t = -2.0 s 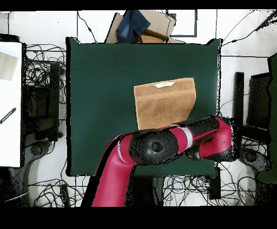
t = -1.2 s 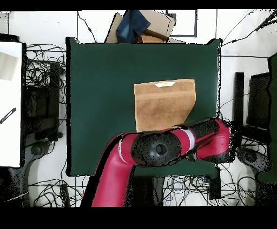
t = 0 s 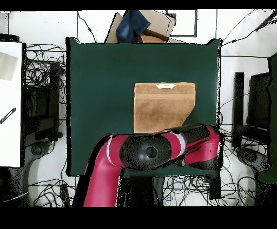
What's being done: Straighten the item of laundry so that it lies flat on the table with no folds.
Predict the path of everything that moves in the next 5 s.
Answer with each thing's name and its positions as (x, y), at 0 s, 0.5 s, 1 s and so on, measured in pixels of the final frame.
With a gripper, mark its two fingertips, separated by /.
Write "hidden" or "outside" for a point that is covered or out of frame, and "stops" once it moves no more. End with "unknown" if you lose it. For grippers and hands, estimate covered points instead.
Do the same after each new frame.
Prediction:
robot gripper: (166, 141)/(166, 143) (168, 142)/(168, 144) (179, 144)/(176, 149) (192, 149)/(188, 153) (194, 144)/(190, 148) (193, 134)/(192, 138) (197, 137)/(195, 141) (201, 145)/(199, 149) (200, 146)/(198, 150) (192, 141)/(190, 146) (186, 137)/(184, 141)

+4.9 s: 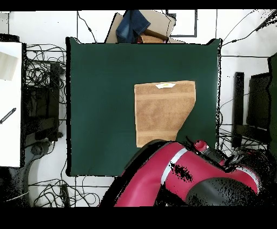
robot gripper: (186, 137)/(184, 141) (185, 137)/(183, 142) (184, 135)/(182, 140) (184, 133)/(182, 138) (186, 133)/(184, 137) (185, 133)/(183, 137) (182, 129)/(180, 133) (179, 125)/(178, 130) (177, 125)/(177, 129) (177, 124)/(176, 128) (175, 122)/(174, 127)

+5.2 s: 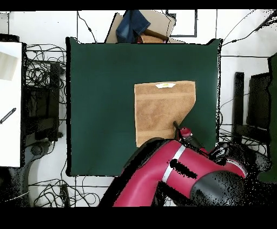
robot gripper: (174, 122)/(174, 127) (175, 121)/(174, 126) (174, 120)/(173, 125) (170, 121)/(170, 125) (168, 121)/(169, 123) (168, 122)/(169, 123) (168, 122)/(169, 123) stops

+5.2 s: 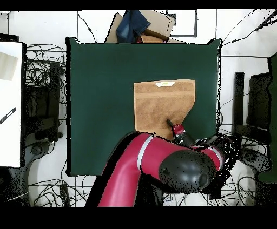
robot gripper: (168, 120)/(168, 121) (168, 119)/(168, 120) (168, 118)/(168, 119) (167, 117)/(167, 119) (167, 116)/(167, 118) (167, 116)/(167, 117) (167, 115)/(168, 116) (169, 113)/(169, 114) stops

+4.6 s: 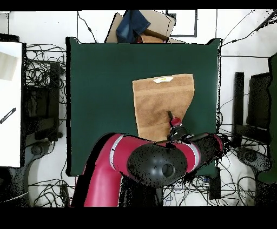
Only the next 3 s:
robot gripper: (169, 111)/(169, 113) (169, 112)/(169, 113) (169, 128)/(169, 131) (189, 168)/(188, 172) (215, 179)/(212, 183) (221, 173)/(218, 177) (219, 164)/(216, 168)

